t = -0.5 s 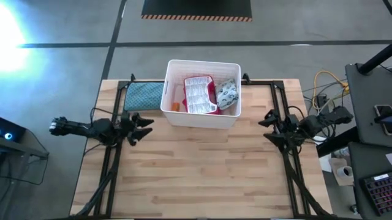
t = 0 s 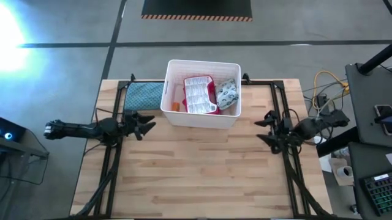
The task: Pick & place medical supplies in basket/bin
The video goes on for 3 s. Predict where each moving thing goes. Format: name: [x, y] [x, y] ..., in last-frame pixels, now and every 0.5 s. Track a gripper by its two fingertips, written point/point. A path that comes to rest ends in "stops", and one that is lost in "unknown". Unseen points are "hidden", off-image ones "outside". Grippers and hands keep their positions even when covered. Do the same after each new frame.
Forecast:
robot's right gripper: [257, 134]/[255, 123] [255, 143]/[250, 133] [249, 137]/[247, 126] [252, 146]/[248, 135] stops

